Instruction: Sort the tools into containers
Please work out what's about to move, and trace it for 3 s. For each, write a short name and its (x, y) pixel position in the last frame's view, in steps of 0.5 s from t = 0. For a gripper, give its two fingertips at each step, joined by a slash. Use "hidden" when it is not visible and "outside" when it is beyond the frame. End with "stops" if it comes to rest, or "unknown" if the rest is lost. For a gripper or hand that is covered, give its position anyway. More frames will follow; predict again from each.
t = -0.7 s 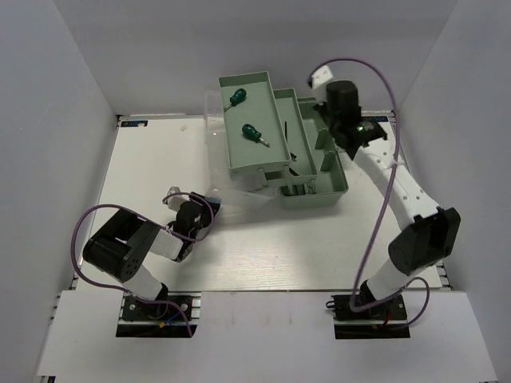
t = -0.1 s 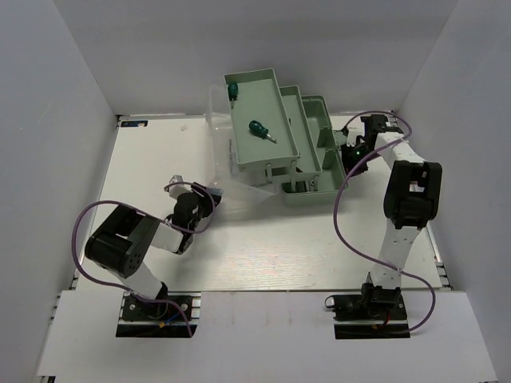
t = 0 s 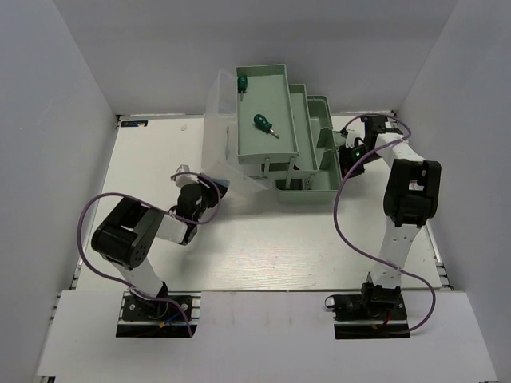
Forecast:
green cantilever toolbox: (287, 138) (300, 136) (301, 136) (302, 136) (308, 137) (312, 137) (314, 137)
clear plastic toolbox lid: (232, 136) (271, 111) (297, 122) (302, 126) (308, 127) (312, 128) (314, 128)
stubby green screwdriver: (242, 85) (278, 85) (312, 102) (318, 104) (320, 103) stops
stubby green screwdriver: (265, 125) (291, 126) (311, 130) (320, 129) (326, 128) (329, 128) (331, 128)
robot's left gripper: (222, 188)/(229, 181) (239, 145)/(245, 141) (253, 146)/(262, 143) (240, 158)/(251, 155) (261, 159)/(270, 157) (273, 180)/(282, 179) (239, 167)/(262, 170)
robot's right gripper: (333, 180)/(333, 180) (329, 182)/(329, 182) (329, 185)/(331, 185) (356, 178)/(365, 178) (347, 161)/(355, 162) (354, 158)/(364, 158) (356, 168)/(382, 166)

